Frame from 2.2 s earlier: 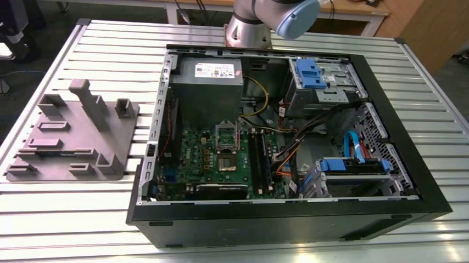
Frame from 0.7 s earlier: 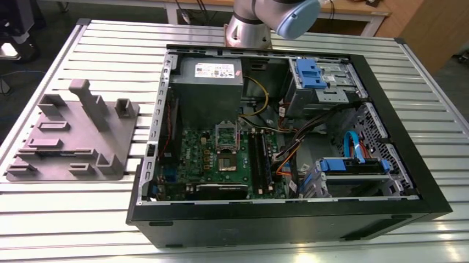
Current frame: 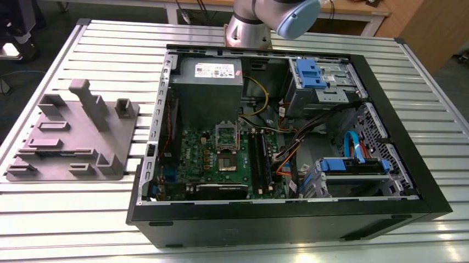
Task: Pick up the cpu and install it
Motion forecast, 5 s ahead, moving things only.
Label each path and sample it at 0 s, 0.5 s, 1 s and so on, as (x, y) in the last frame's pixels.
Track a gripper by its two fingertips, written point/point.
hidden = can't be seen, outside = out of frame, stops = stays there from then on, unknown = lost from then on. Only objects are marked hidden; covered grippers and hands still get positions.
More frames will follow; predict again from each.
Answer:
silver square CPU: (9, 50) (10, 50) (11, 51) (12, 51) (14, 51) (15, 51) (16, 51) (17, 51) stops
gripper: (33, 65)/(8, 64) (34, 65)/(9, 64) (35, 65)/(10, 64) (36, 65)/(10, 64) (37, 65)/(11, 64) (38, 65)/(13, 64) (39, 65)/(14, 64) (40, 65)/(15, 64) stops

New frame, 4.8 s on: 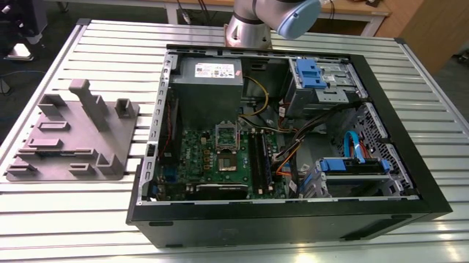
silver square CPU: (20, 51) (21, 51) (22, 51) (23, 51) (24, 51) (25, 51) (27, 51) (28, 51) stops
gripper: (43, 65)/(18, 64) (44, 65)/(19, 64) (45, 65)/(20, 64) (46, 65)/(21, 64) (47, 65)/(22, 64) (48, 65)/(23, 64) (49, 65)/(24, 64) (51, 65)/(26, 64) stops

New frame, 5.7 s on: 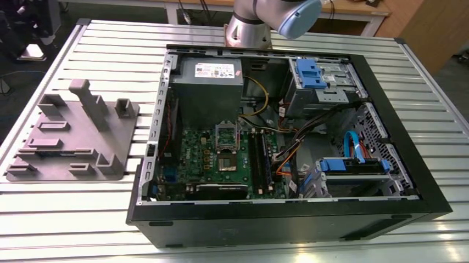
silver square CPU: (33, 52) (34, 52) (35, 52) (36, 52) (37, 52) (38, 52) (40, 52) (41, 52) (42, 52) stops
gripper: (55, 65)/(30, 64) (56, 65)/(31, 64) (57, 65)/(32, 64) (58, 65)/(33, 64) (59, 65)/(34, 64) (60, 65)/(35, 64) (61, 65)/(36, 64) (62, 65)/(37, 64) stops

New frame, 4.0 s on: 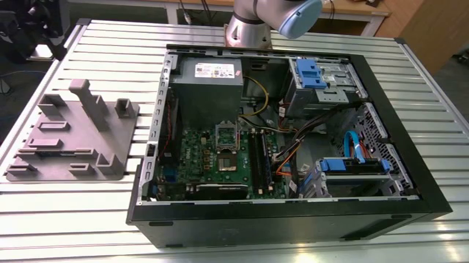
silver square CPU: (42, 52) (44, 52) (45, 52) (46, 52) (47, 52) (48, 52) (50, 52) (51, 53) stops
gripper: (63, 65)/(38, 64) (64, 65)/(39, 64) (66, 65)/(41, 64) (67, 65)/(42, 64) (68, 65)/(43, 64) (69, 65)/(44, 64) (70, 65)/(45, 64) (72, 65)/(47, 64) stops

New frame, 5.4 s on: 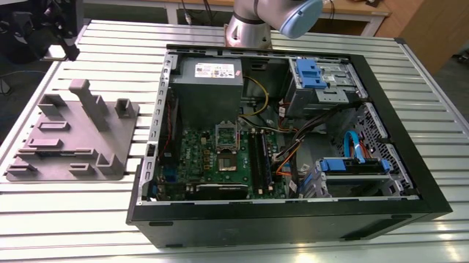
silver square CPU: (56, 53) (57, 53) (58, 53) (59, 53) (60, 53) (62, 53) (63, 53) (65, 53) (67, 53) stops
gripper: (76, 65)/(51, 64) (76, 65)/(51, 64) (77, 65)/(52, 64) (78, 65)/(53, 64) (80, 65)/(55, 64) (81, 65)/(56, 64) (82, 65)/(58, 64) (84, 65)/(59, 64) (86, 65)/(61, 64) stops

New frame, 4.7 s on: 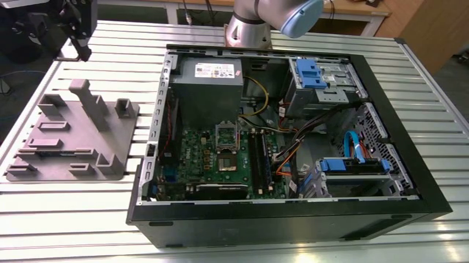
silver square CPU: (69, 53) (70, 53) (72, 53) (73, 53) (75, 53) (78, 53) (81, 53) (84, 53) (86, 53) stops
gripper: (88, 65)/(63, 64) (89, 65)/(64, 64) (90, 65)/(65, 64) (91, 65)/(66, 64) (92, 65)/(68, 64) (95, 65)/(70, 64) (98, 65)/(73, 64) (101, 65)/(77, 64) (104, 65)/(79, 64) (106, 65)/(82, 64) (108, 65)/(83, 64)

